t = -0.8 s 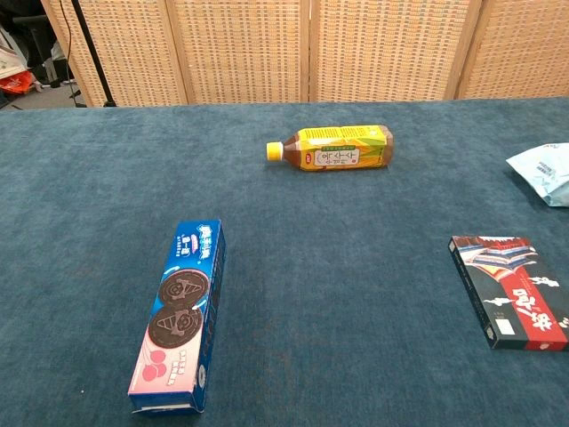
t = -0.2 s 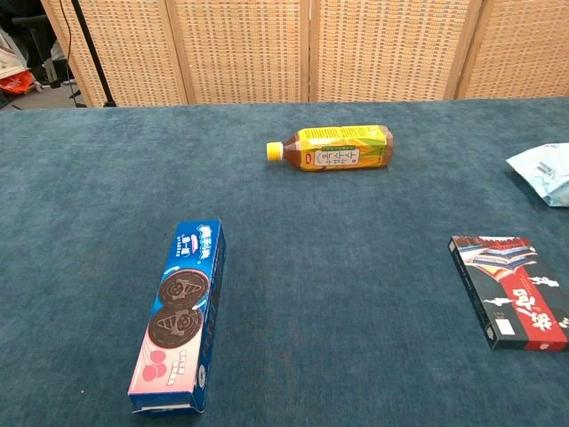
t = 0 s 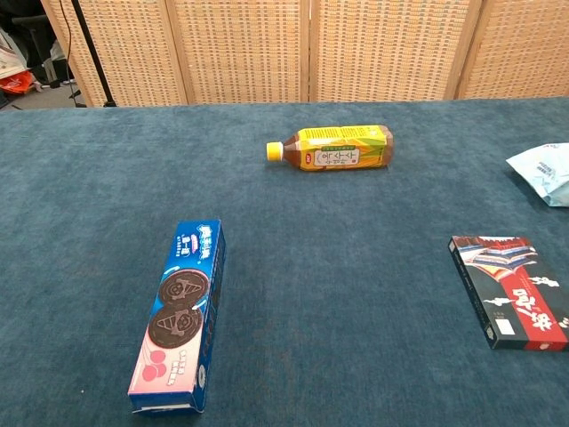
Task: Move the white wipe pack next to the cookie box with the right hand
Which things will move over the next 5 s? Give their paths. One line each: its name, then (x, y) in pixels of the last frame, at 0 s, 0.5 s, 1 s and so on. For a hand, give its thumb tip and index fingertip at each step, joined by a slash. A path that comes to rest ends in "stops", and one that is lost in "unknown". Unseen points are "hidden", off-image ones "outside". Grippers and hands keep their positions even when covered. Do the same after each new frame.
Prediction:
white wipe pack: (551, 173) (551, 173) (551, 173) (544, 177) (512, 188) (462, 198) (414, 214) (376, 242) (359, 266) (357, 301) (358, 315)
right robot hand: outside outside outside outside (567, 164)/(518, 154) (533, 162)/(482, 151) (473, 164)/(423, 150) (420, 173)/(372, 158) (395, 191)/(339, 179) (376, 216)/(311, 205) (383, 171)/(332, 92)

